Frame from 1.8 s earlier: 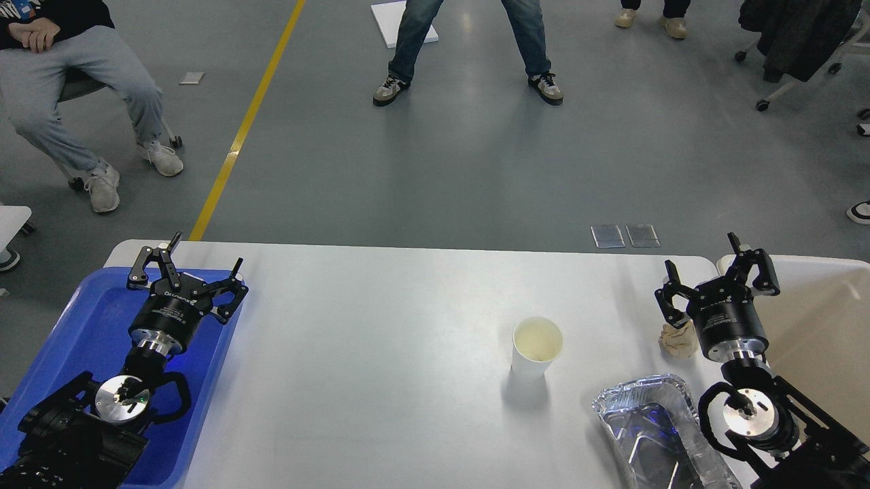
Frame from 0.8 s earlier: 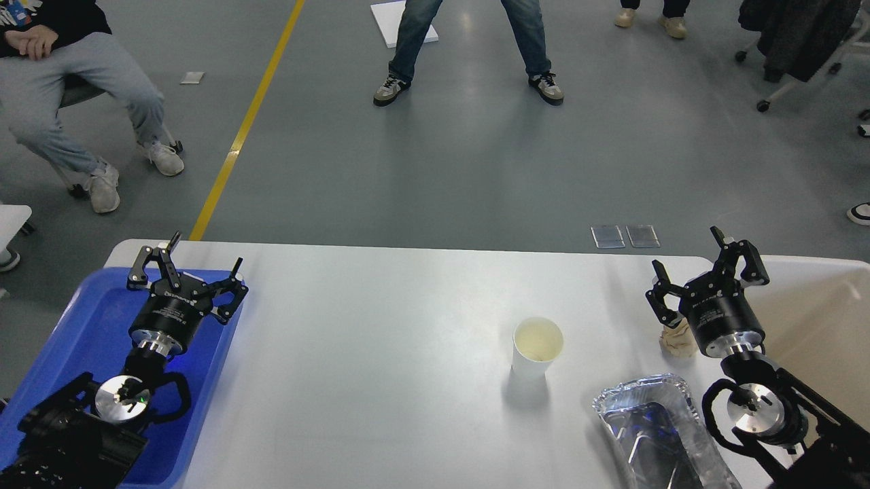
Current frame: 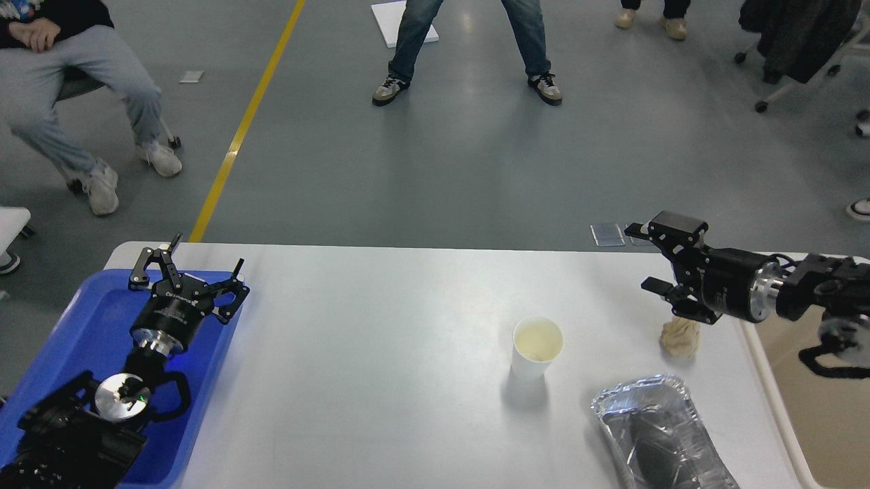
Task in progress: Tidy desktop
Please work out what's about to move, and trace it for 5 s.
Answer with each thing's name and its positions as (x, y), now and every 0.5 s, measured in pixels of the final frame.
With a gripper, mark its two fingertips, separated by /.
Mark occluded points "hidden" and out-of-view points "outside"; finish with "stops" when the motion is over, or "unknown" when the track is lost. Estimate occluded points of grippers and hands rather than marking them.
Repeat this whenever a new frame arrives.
robot's right gripper: (633, 218)/(644, 267) (585, 224)/(631, 254) (601, 239)/(669, 235) (615, 217)/(686, 221) (596, 230)/(667, 233) (540, 242)/(609, 240) (515, 261)/(580, 255) (495, 284)/(557, 279) (483, 284)/(540, 284) (493, 303)/(547, 306) (514, 327)/(567, 328)

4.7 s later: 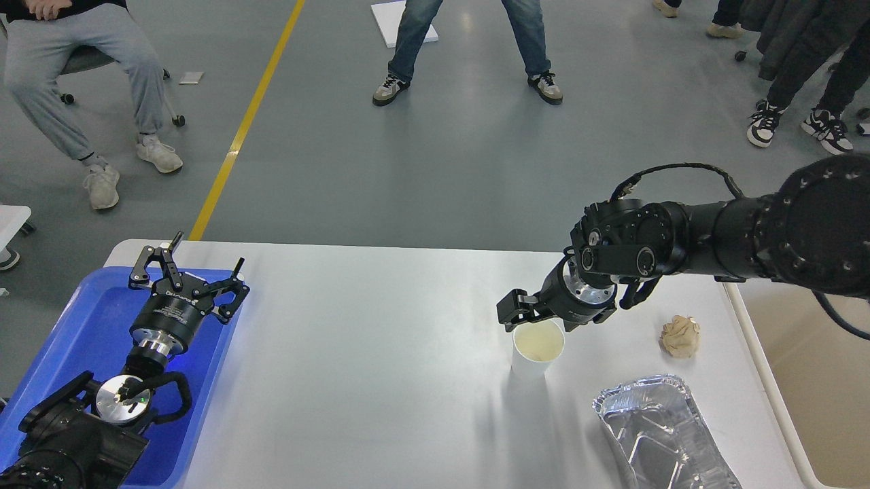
white paper cup: (536, 348) (536, 348) (536, 348) (536, 348) (537, 348) (542, 346) (546, 338) (556, 310) (574, 262) (591, 214) (608, 194)
robot's right gripper: (503, 317)/(556, 318) (516, 330)/(569, 331) (517, 318)/(568, 322) (521, 322)/(572, 326) (533, 330)/(560, 333) (551, 335)/(551, 335) (555, 328)/(555, 328) (565, 300)/(565, 300) (581, 247)/(581, 247) (600, 200)/(600, 200) (619, 177)/(619, 177)

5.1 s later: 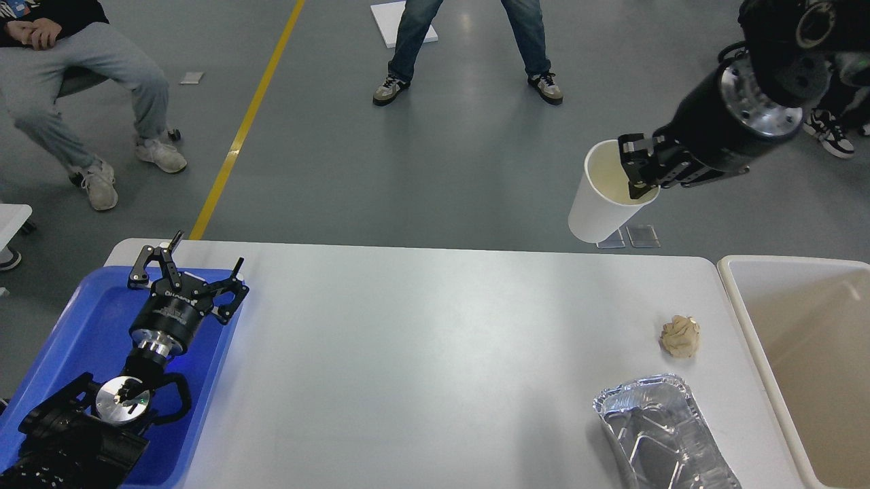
white paper cup: (610, 192) (672, 185) (716, 202) (763, 227) (814, 275) (860, 339) (867, 373) hidden hidden hidden hidden
robot's right gripper: (628, 176)/(628, 176) (687, 179)/(687, 179) (770, 194)/(770, 194) (777, 231)/(777, 231) (833, 301)/(833, 301) outside outside outside outside (849, 257)/(858, 313) (736, 252)/(770, 297)

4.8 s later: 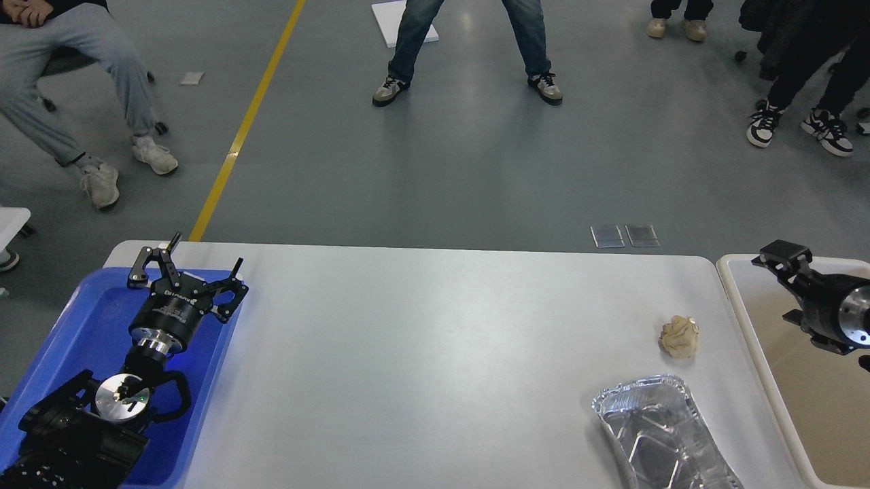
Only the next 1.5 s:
robot's right gripper: (768, 248)/(793, 299) (684, 257)/(729, 291) (641, 285)/(702, 306) (615, 246)/(685, 252)

